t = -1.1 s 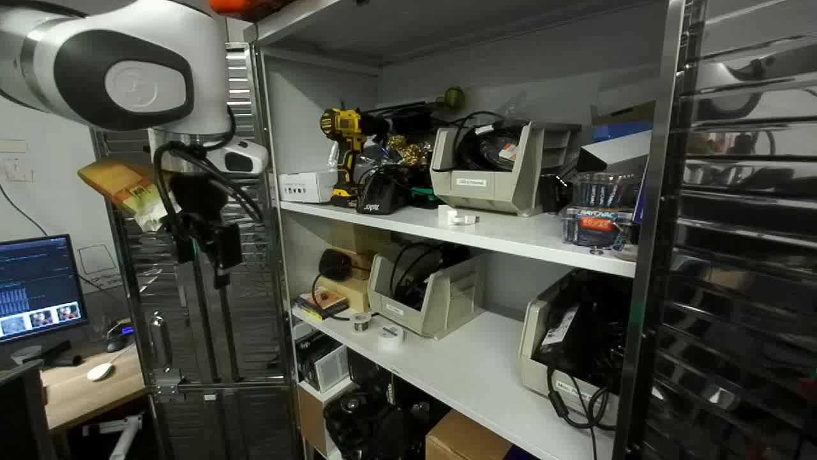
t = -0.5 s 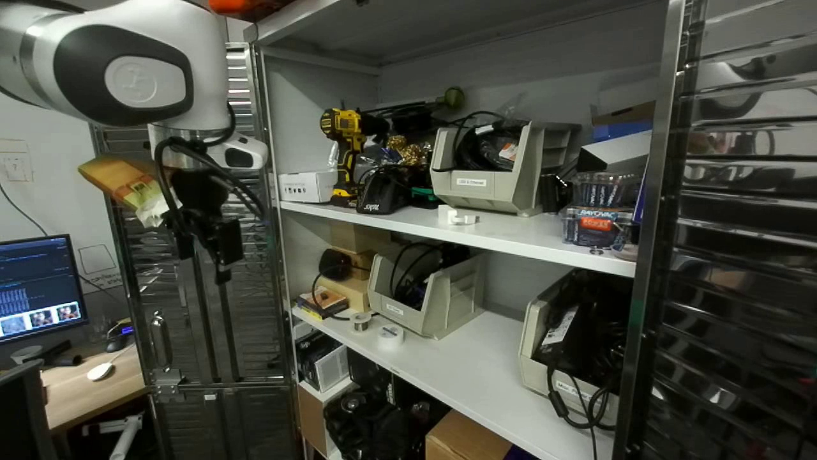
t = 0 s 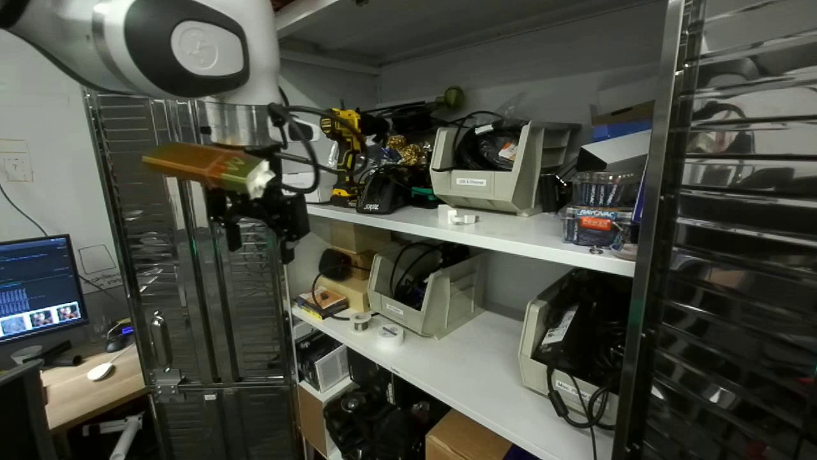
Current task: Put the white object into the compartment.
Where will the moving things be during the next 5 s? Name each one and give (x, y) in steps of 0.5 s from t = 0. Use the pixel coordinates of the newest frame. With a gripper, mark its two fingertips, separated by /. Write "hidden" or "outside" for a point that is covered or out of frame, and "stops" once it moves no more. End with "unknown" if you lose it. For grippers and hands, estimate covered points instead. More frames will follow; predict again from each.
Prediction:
small white plastic object: (457, 216) (457, 216) (457, 216) (457, 216) (456, 216) (450, 217) (440, 216) (413, 203) (422, 182) (440, 159) (458, 136)
gripper: (287, 262)/(238, 251) (355, 238)/(302, 240) (415, 208)/(370, 224) (455, 193)/(411, 210) (460, 213)/(417, 225) (442, 217)/(422, 221) (438, 221)/(429, 223) (411, 201)/(403, 204) (408, 193)/(400, 195) (433, 155)/(425, 156) (465, 130)/(458, 130)

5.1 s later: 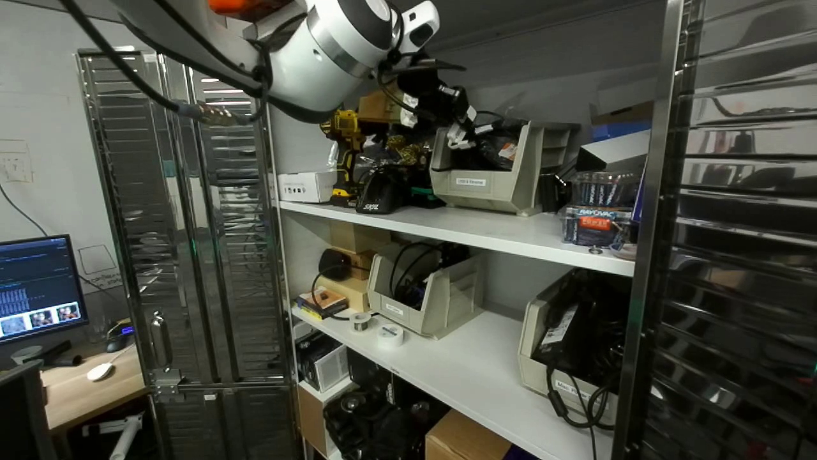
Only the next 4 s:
small white plastic object: (461, 133) (479, 144) (498, 154) (506, 158) stops
gripper: (469, 127)/(463, 127) (503, 98)/(497, 98) (521, 99)/(508, 99) (508, 83)/(486, 82) (459, 104)/(438, 101) (417, 150)/(396, 146) (368, 198)/(346, 189) (283, 223)/(265, 216) (204, 200)/(189, 195)

